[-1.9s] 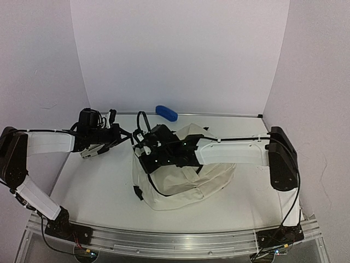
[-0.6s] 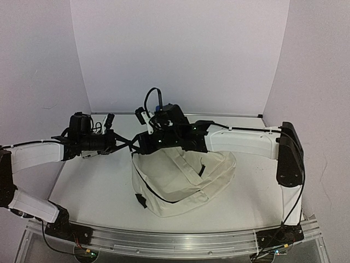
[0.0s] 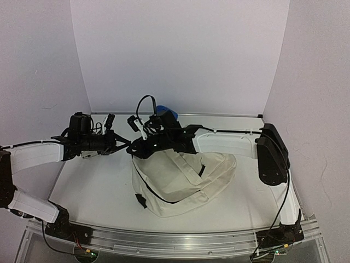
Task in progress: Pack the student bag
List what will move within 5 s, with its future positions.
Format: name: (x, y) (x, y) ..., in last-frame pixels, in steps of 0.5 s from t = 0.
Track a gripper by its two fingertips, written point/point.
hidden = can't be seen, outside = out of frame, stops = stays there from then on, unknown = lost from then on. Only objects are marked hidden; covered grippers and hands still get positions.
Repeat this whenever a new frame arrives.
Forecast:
cream canvas backpack: (180, 173) (180, 173) (181, 173) (181, 173) (180, 172) (178, 173) (174, 172) (170, 172) (166, 172) stops
left gripper: (131, 144)/(131, 142) (127, 145)/(131, 141) (121, 159)/(129, 151) (134, 161)/(138, 157) (134, 157)/(134, 155) (130, 160)/(130, 158) (125, 158)/(127, 154) (119, 156)/(123, 151) (116, 154)/(123, 147) (121, 152)/(136, 144) (121, 160)/(131, 154)
right gripper: (126, 150)/(131, 152) (128, 147)/(132, 151) (133, 146)/(135, 147) (132, 145)/(134, 147) (135, 147)/(136, 148) (137, 147)/(138, 149) (149, 138)/(151, 143) (161, 129)/(164, 137) (173, 129)/(178, 139) (183, 163)/(192, 167) (181, 162)/(186, 166)

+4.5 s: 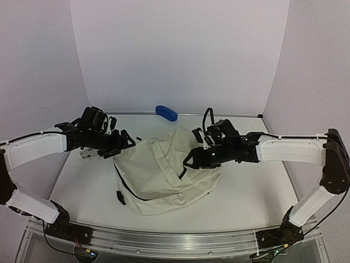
cream canvas backpack: (166, 172) (166, 172) (166, 172) (165, 171) (161, 167) (155, 161) (155, 158) (155, 158) (157, 162) (160, 168) (161, 172)
left gripper: (121, 152)/(136, 144) (121, 160)/(131, 154) (121, 168)/(126, 165) (120, 173)/(122, 171) (123, 162)/(129, 158) (131, 147)/(144, 139) (153, 157)/(160, 151) (157, 157)/(158, 155) (165, 164)/(165, 162) (164, 174)/(165, 172) (163, 180)/(164, 178)
right gripper: (183, 163)/(192, 167) (181, 162)/(186, 166) (178, 162)/(181, 164) (172, 156)/(173, 158) (161, 145)/(162, 147) (153, 139)/(154, 141) (153, 134)/(154, 136) (153, 134)/(154, 136) (154, 133)/(155, 135) (154, 130)/(155, 132) (155, 130)/(156, 132)

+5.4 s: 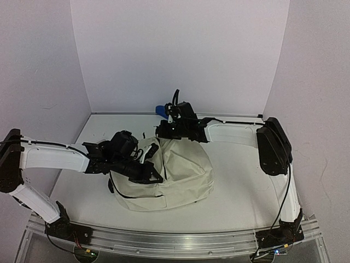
left gripper: (162, 182)/(163, 180) (161, 180)/(162, 178) (151, 186)/(161, 185) (143, 156)/(159, 151) (145, 158)/(158, 155) (149, 160)/(152, 158) (147, 162)/(149, 160) (146, 162)/(148, 160) (149, 160)/(150, 158) (146, 154)/(155, 149) (150, 153)/(159, 148)
right gripper: (156, 130)/(157, 133) (154, 130)/(155, 132) (159, 123)/(165, 129) (175, 107)/(183, 117) (180, 116)/(188, 126) (170, 134)/(176, 143) (154, 156)/(158, 165) (151, 163)/(160, 176) (163, 161)/(168, 168) (169, 159)/(171, 164) (168, 159)/(171, 164)

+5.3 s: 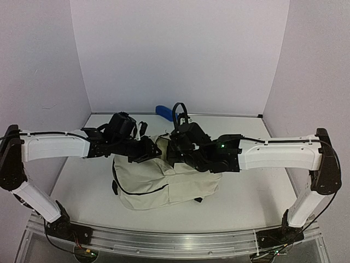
grey and black stapler: (95, 150) hidden (95, 150) (95, 150) (95, 150) (96, 151) (99, 155) (99, 157) (98, 157) (109, 144) (126, 145)
left gripper: (156, 157)/(162, 153) (155, 157)/(166, 151) (128, 145)/(143, 137) (92, 141)/(108, 133) (81, 146)/(97, 138) (84, 152)/(100, 145) (90, 159)/(108, 153) (92, 162)/(106, 158) (93, 162)/(102, 161) (105, 152)/(113, 148) (123, 153)/(129, 148)

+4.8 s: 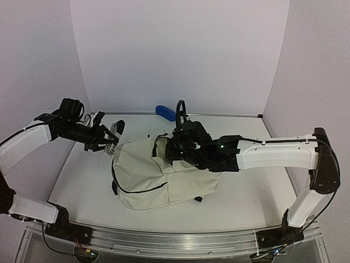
cream canvas backpack: (165, 171) (165, 170) (165, 170) (165, 170) (166, 169) (167, 169) (168, 168) (168, 169) (168, 173) (168, 179) (168, 181)
grey and black stapler: (114, 138) (139, 153) (151, 158) (164, 151) (170, 150) (172, 152) (175, 153) hidden hidden hidden hidden
left gripper: (112, 147)/(119, 141) (135, 159)/(142, 157) (147, 163)/(153, 160) (161, 154)/(167, 150) (167, 152)/(173, 147) (170, 152)/(175, 148) (172, 153)/(178, 148) (159, 143)/(172, 137) (150, 133)/(165, 126) (146, 124)/(159, 115) (149, 119)/(158, 107)
right gripper: (167, 157)/(170, 162) (166, 156)/(170, 161) (166, 155)/(170, 160) (167, 154)/(170, 159) (168, 153)/(171, 158) (169, 153)/(172, 157) (170, 152)/(173, 157) (173, 154)/(176, 159) (172, 145)/(176, 153) (169, 127)/(175, 141) (173, 106)/(177, 117)

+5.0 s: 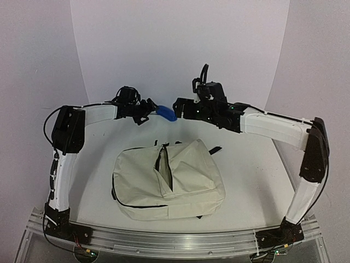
left gripper: (149, 119)/(158, 107) (152, 120)/(159, 108) (155, 121)/(161, 109) (157, 121)/(161, 109) (161, 121)/(164, 109) (166, 121)/(168, 110) (164, 119)/(165, 108) (156, 114)/(159, 105) (149, 117)/(154, 108) (136, 131)/(144, 121) (118, 152)/(130, 142)
right gripper: (173, 106)/(177, 117) (176, 108)/(183, 116) (176, 112)/(185, 119) (179, 109)/(186, 118) (184, 109)/(190, 118) (190, 111)/(196, 120) (189, 112)/(196, 121) (184, 113)/(192, 122) (181, 114)/(189, 124) (188, 111)/(197, 120) (201, 127)/(213, 134)

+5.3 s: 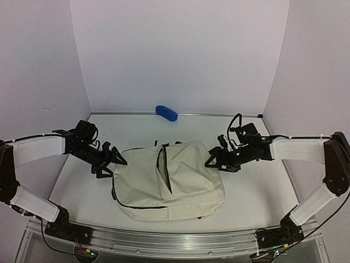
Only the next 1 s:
cream canvas backpack: (168, 181) (192, 166) (209, 155)
left gripper: (113, 175)/(127, 164) (149, 170)/(160, 163) (175, 165)/(183, 162)
right gripper: (205, 165)/(218, 169) (218, 145)/(226, 148) (227, 130)/(232, 133)

